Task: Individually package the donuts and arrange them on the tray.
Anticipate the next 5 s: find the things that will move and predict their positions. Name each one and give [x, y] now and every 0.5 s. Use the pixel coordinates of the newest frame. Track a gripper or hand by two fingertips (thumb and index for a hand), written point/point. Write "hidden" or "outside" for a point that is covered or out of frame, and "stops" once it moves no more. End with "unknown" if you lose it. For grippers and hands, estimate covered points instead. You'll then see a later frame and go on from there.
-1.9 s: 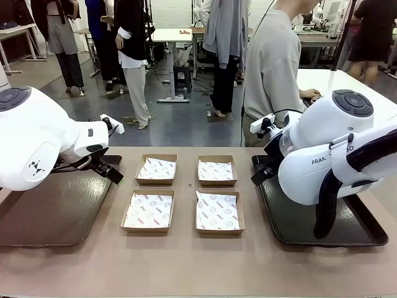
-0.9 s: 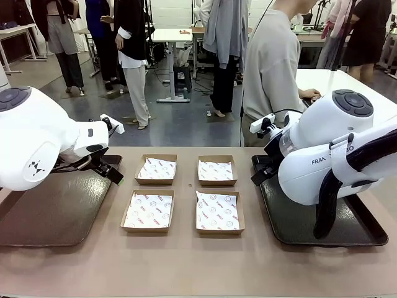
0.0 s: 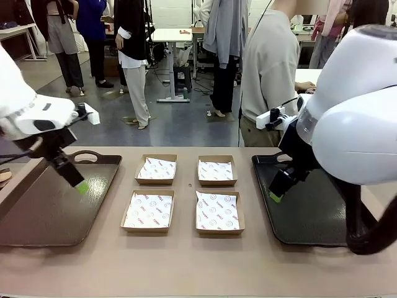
red glazed donut: hidden hidden hidden [294, 101] [243, 101] [193, 101] [178, 108] [174, 117] [167, 124] [163, 127] [166, 124]
yellow sprinkled donut: hidden hidden hidden [307, 96] [263, 100] [218, 104] [207, 111] [206, 120] [202, 126] [198, 129] [201, 125]
chocolate sprinkled donut: hidden hidden hidden [275, 96] [235, 95] [195, 93] [183, 100] [180, 106] [171, 111] [167, 115] [169, 111]
purple striped donut: [314, 92] [310, 90] [301, 90] [287, 91] [252, 93] [217, 95] [208, 102] [207, 108] [201, 113] [197, 116] [199, 112]
small black serving tray: hidden hidden hidden [292, 101] [248, 102] [205, 102] [193, 110] [191, 118] [185, 124] [181, 127] [183, 123]
hand on the left: outside [308, 106]/[307, 110] [295, 104]/[292, 108] [274, 102]/[270, 106] [224, 99]/[220, 103] [175, 96]/[171, 99] [159, 103]/[155, 106] [153, 111]/[149, 113] [144, 117]/[139, 120] [138, 121]/[134, 124] [141, 117]/[137, 120]
hand on the right: [312, 86]/[316, 88] [309, 84]/[314, 86] [310, 87]/[315, 87] [304, 90]/[308, 90] [271, 96]/[275, 97] [237, 102]/[242, 105] [230, 110]/[235, 113] [232, 117]/[237, 119] [228, 121]/[233, 123] [224, 123]/[228, 126] [226, 119]/[231, 122]
robot's left gripper: [86, 190]/[72, 172] [72, 188]/[58, 170] [70, 173]/[61, 170] [23, 133]/[40, 159] [13, 144]/[25, 173] [14, 159]/[19, 185] [16, 163]/[17, 189] stops
robot's right gripper: [297, 179]/[274, 197] [307, 180]/[282, 199] [318, 163]/[295, 163] [390, 147]/outside outside [388, 207]/outside [386, 201]/outside stops

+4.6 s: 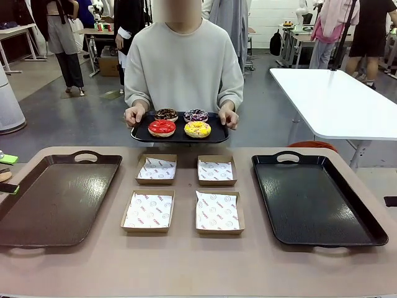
red glazed donut: [162, 128] [167, 123] [171, 119] [174, 117] [177, 114] stops
yellow sprinkled donut: [197, 129] [201, 124] [205, 121] [208, 118] [210, 116] stops
chocolate sprinkled donut: [166, 115] [170, 110] [173, 107] [177, 105] [180, 103] stops
purple striped donut: [196, 116] [200, 111] [203, 109] [206, 106] [208, 105] stops
small black serving tray: [180, 127] [184, 122] [188, 119] [192, 116] [194, 114] stops
hand on the left: [138, 121]/[133, 124] [142, 116]/[138, 120] [147, 113]/[142, 117] [151, 111]/[147, 114] [154, 109]/[150, 112] stops
hand on the right: [223, 124]/[228, 126] [227, 118]/[232, 121] [230, 116]/[234, 119] [232, 115]/[237, 118] [233, 114]/[238, 116] [233, 113]/[238, 116] [233, 113]/[238, 115] stops
robot's right gripper: [385, 202]/[396, 176] [385, 202]/[396, 176] [383, 199]/[393, 174] [337, 159]/[326, 134] [291, 173]/[260, 165] [267, 194]/[236, 191] [262, 204]/[232, 200] [263, 211]/[233, 206] [264, 210]/[234, 206] [263, 212]/[232, 208] [253, 213]/[226, 211]

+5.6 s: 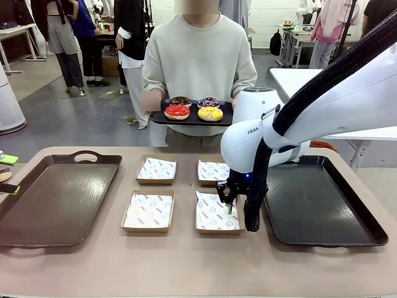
paper-lined cardboard box: [219, 212] [217, 213] [215, 209] [215, 165] [216, 138] [215, 137] [215, 137] [215, 137] [215, 137] [215, 137] [227, 143]
red glazed donut: [177, 112] [177, 112] [176, 112] [176, 112] [177, 116] [185, 112] [194, 108] [201, 110] [206, 119] [211, 129] [225, 141]
yellow sprinkled donut: [210, 114] [210, 114] [210, 114] [210, 114] [210, 117] [210, 118] [210, 120] [209, 122] [208, 123] stops
chocolate sprinkled donut: [181, 102] [181, 102] [180, 101] [180, 101] [181, 104] [180, 107] [180, 109] [179, 111] [177, 112] stops
purple striped donut: [208, 103] [208, 103] [208, 102] [208, 102] [208, 105] [208, 107] [208, 109] [207, 110] [205, 111] stops
small black serving tray: [195, 112] [194, 112] [194, 112] [194, 112] [194, 115] [194, 117] [194, 119] [193, 121] [192, 122] stops
hand on the left: [154, 107]/[151, 111] [154, 107]/[150, 111] [154, 106]/[150, 109] [154, 106]/[150, 109] [166, 100]/[156, 107] [175, 105]/[173, 107] [185, 110]/[190, 108] [185, 113]/[192, 111] [171, 116]/[173, 116] [157, 118]/[155, 122] [149, 119]/[144, 123]
robot's right gripper: [242, 213]/[232, 212] [238, 214]/[237, 214] [236, 204]/[236, 204] [238, 159]/[238, 159] [237, 135]/[237, 135] [235, 132]/[235, 132] [236, 131]/[235, 131] [236, 132]/[235, 132] [236, 132]/[235, 132] [236, 132]/[235, 132] [242, 129]/[241, 129]

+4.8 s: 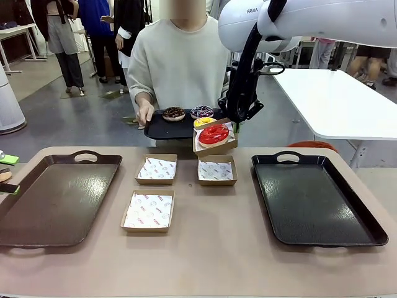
paper-lined cardboard box: [215, 137] [245, 152] [275, 167] [291, 185] [295, 194] [297, 196] [297, 196] [297, 196] [299, 201] [306, 208] [304, 210]
red glazed donut: [213, 135] [242, 151] [270, 166] [286, 183] [290, 193] [292, 195] [292, 195] [292, 195] [294, 199] [301, 206] [299, 208]
yellow sprinkled donut: [205, 125] [206, 123] [207, 121] [211, 117] [214, 115] stops
chocolate sprinkled donut: [174, 114] [175, 112] [176, 109] [179, 106] [182, 105] stops
purple striped donut: [202, 112] [203, 111] [204, 109] [208, 107] [210, 105] stops
small black serving tray: [189, 124] [190, 122] [191, 120] [195, 116] [198, 115] stops
hand on the left: [148, 120]/[143, 125] [149, 117]/[145, 121] [150, 114]/[146, 118] [154, 111]/[150, 114] [156, 109]/[153, 113] stops
hand on the right: outside outside [232, 115]/[236, 118] [235, 113]/[239, 116] [238, 111]/[242, 115] stops
robot's left gripper: [17, 163]/[18, 189] [36, 143]/[25, 166] [75, 144]/[51, 159] [112, 166]/[82, 171] [128, 189]/[97, 189] [138, 203]/[108, 201] [142, 204]/[113, 202] [142, 204]/[112, 203] [142, 204]/[112, 203] [137, 206]/[107, 203] [140, 209]/[110, 206]
robot's right gripper: [236, 132]/[236, 132] [266, 122]/[266, 122] [305, 151]/[305, 151] [315, 184]/[315, 184] [321, 195]/[320, 195] [320, 195]/[320, 195] [320, 195]/[320, 195] [320, 195]/[320, 195] [321, 198]/[320, 198] [331, 203]/[330, 203] [326, 205]/[326, 205]

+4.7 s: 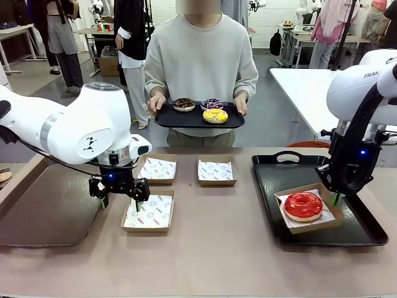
paper-lined cardboard box: [308, 208] [302, 211] [299, 212] [297, 212] [299, 215] stops
paper-lined cardboard box: [149, 211] [149, 211] [149, 211] [149, 211] [149, 211] [149, 211] [150, 205] [152, 180] [154, 156] [156, 144] [160, 141]
red glazed donut: [303, 207] [296, 209] [293, 210] [292, 210] [294, 213] stops
yellow sprinkled donut: [215, 116] [215, 116] [214, 116] [214, 117] [213, 117] [213, 117] [213, 116] [213, 116] [213, 115] [211, 113] [207, 110]
hand on the left: [158, 109]/[154, 113] [158, 109]/[154, 113] [157, 109]/[153, 113] [157, 109]/[153, 113] [156, 109]/[153, 113] [156, 109]/[153, 113] [158, 108]/[155, 111] [166, 104]/[167, 104] [173, 101]/[178, 97] [183, 102]/[191, 98] [194, 108]/[204, 106]
robot's left gripper: [138, 209]/[108, 206] [141, 208]/[111, 206] [141, 210]/[111, 208] [137, 213]/[114, 212] [133, 210]/[125, 210] [133, 210]/[128, 210] [130, 210]/[130, 210] [121, 188]/[120, 188] [129, 150]/[129, 150] [138, 134]/[138, 134] [144, 135]/[144, 135]
robot's right gripper: [332, 204]/[332, 204] [323, 207]/[322, 207] [321, 210]/[320, 209] [323, 210]/[315, 208] [329, 210]/[310, 206] [335, 209]/[306, 203] [335, 208]/[304, 200] [356, 196]/[333, 175] outside outside outside

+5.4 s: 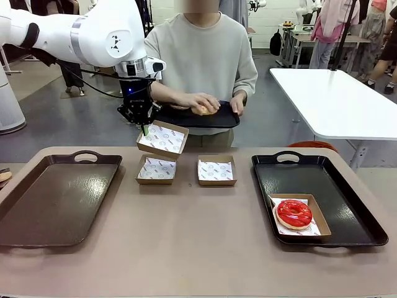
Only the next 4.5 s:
paper-lined cardboard box: [163, 139] [163, 140] [163, 141] [163, 141] [163, 141] [155, 140] [125, 142] [85, 164] [67, 187] [60, 198]
yellow sprinkled donut: [204, 108] [175, 131] [168, 140] [167, 141] [168, 141] [160, 141] [132, 143] [94, 164] [77, 186] [70, 197]
hand on the left: [202, 112]/[215, 112] [160, 133]/[166, 138] [158, 123]/[162, 127] [155, 114]/[152, 118] [152, 113]/[148, 117] [151, 114]/[147, 117] [153, 112]/[149, 115] [158, 110]/[153, 114] stops
robot's left gripper: [145, 134]/[145, 134] [145, 134]/[145, 134] [145, 134]/[145, 134] [145, 134]/[145, 134] [145, 134]/[145, 134] [146, 135]/[146, 135] [106, 137]/[106, 137] [67, 156]/[66, 156] [45, 182]/[44, 182] [37, 193]/[37, 193]
robot's right gripper: outside outside outside outside outside outside [376, 160]/[368, 131] [312, 146]/[292, 127] [280, 160]/[257, 148] [268, 168]/[243, 158]

